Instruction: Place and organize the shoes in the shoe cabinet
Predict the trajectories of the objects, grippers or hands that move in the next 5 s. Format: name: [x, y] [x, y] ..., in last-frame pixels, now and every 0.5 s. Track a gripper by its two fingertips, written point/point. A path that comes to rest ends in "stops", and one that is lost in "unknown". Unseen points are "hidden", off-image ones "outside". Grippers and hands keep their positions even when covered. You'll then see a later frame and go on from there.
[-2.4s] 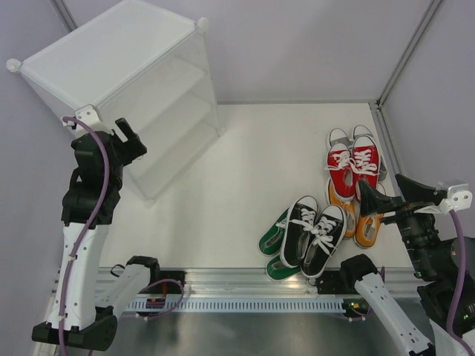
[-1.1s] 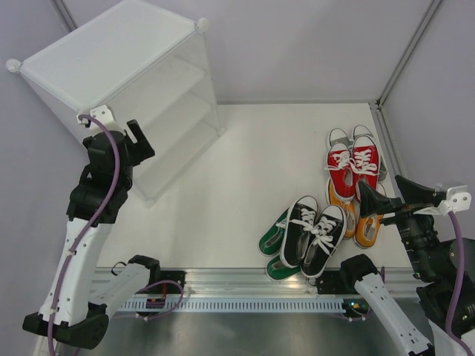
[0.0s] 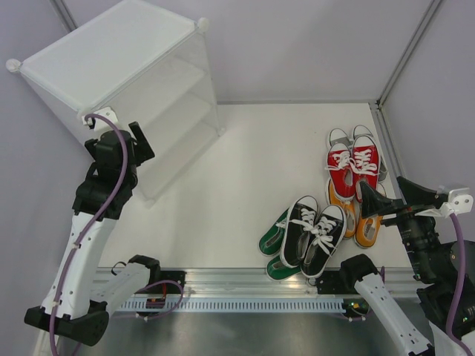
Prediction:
translucent cabinet door: [166, 121] [168, 122] [170, 123] [177, 126] [189, 130] [194, 133] [194, 133] [209, 131] [235, 126] [257, 112] [272, 91]
robot's left gripper: [115, 152]/[142, 141] [115, 152]/[142, 141] [120, 152]/[146, 142] [145, 147]/[170, 144] [183, 138]/[205, 143] [188, 144]/[210, 150] [178, 159]/[200, 166] [204, 149]/[222, 156] [251, 131]/[268, 142] [272, 106]/[291, 115] [273, 82]/[296, 85]
robot's right gripper: [363, 179]/[398, 175] [365, 180]/[399, 176] [365, 181]/[400, 177] [366, 183]/[401, 178] [366, 183]/[400, 178] [365, 183]/[399, 178] [363, 184]/[397, 178] [363, 186]/[397, 179] [361, 188]/[394, 180] [359, 189]/[391, 180] [351, 193]/[382, 183]

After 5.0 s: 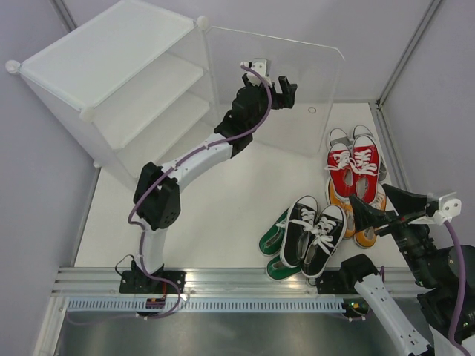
red sneaker: [365, 168] [365, 168] [365, 168] [365, 168] [365, 168] [365, 168] [365, 169] [366, 169] [369, 167] [344, 161] [265, 169]
robot's left gripper: [273, 82]/[296, 85] [265, 86]/[290, 88] [236, 132]/[261, 137] [184, 184]/[208, 184] [182, 196]/[205, 198] [181, 193]/[204, 195] [179, 193]/[203, 194] stops
robot's right gripper: [351, 193]/[382, 183] [346, 193]/[376, 184] [331, 190]/[360, 188] [338, 172]/[357, 177] [349, 168]/[359, 172] [352, 173]/[363, 177] [369, 181]/[381, 189] [363, 184]/[376, 193] [380, 192]/[380, 192] [360, 167]/[360, 167] [271, 178]/[271, 178]

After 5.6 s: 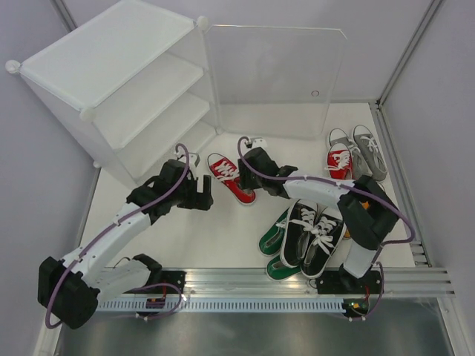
red sneaker: [232, 178] [232, 178] [232, 178] [232, 178] [230, 114] [196, 85] [182, 77] stops
robot's left gripper: [189, 198]/[212, 201] [230, 189]/[252, 196] [249, 195]/[262, 200] [254, 200]/[254, 200] [268, 146]/[268, 146] [222, 96]/[222, 96] [208, 88]/[208, 88] [199, 69]/[212, 74] [184, 65]/[212, 71] [192, 90]/[223, 87] [191, 94]/[218, 86]
robot's right gripper: [241, 180]/[256, 178] [291, 160]/[316, 164] [306, 176]/[331, 180] [306, 180]/[331, 183] [308, 178]/[333, 182] [311, 179]/[335, 183] [307, 182]/[332, 185] [305, 185]/[329, 187] [296, 187]/[320, 186] [291, 186]/[314, 183] [284, 190]/[306, 185]

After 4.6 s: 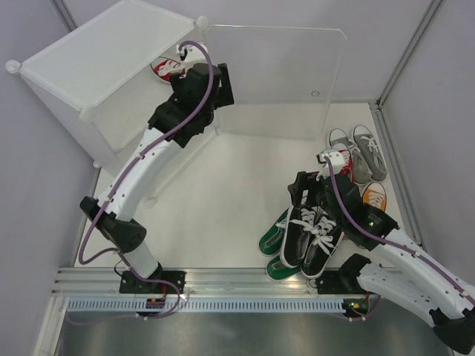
red sneaker: [181, 76] [181, 76] [181, 76] [181, 73] [180, 65] [179, 63] [176, 60] stops
robot's left gripper: [193, 94]/[223, 88] [188, 94]/[215, 84] [187, 90]/[210, 82] [186, 86]/[205, 78] [178, 69]/[197, 61] [178, 73]/[196, 66] [176, 68]/[193, 60] [177, 66]/[197, 56] [181, 66]/[204, 57] [184, 68]/[203, 61] [182, 68]/[200, 61]

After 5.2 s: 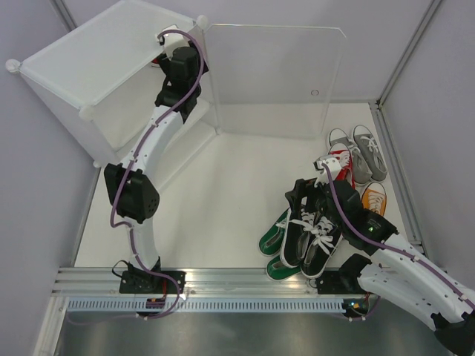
red sneaker: [341, 171] [341, 171] [341, 171] [341, 171] [341, 171] [340, 171] [298, 165] [255, 164] [240, 173] [230, 179] [230, 179]
robot's left gripper: [175, 66]/[195, 57] [176, 68]/[200, 58] [181, 96]/[206, 88] [182, 149]/[206, 149] [186, 177]/[209, 179] [188, 175]/[211, 177] [188, 175]/[211, 177] [189, 181]/[211, 180] [204, 197]/[226, 195] [220, 191]/[239, 186] [222, 198]/[237, 194]
robot's right gripper: [286, 194]/[307, 188] [286, 193]/[308, 188] [301, 168]/[328, 168] [345, 163]/[364, 170] [348, 171]/[360, 176] [347, 178]/[355, 182] [321, 168]/[321, 168] [247, 178]/[247, 178] [235, 175]/[252, 171] [276, 176]/[303, 175] [288, 187]/[315, 188]

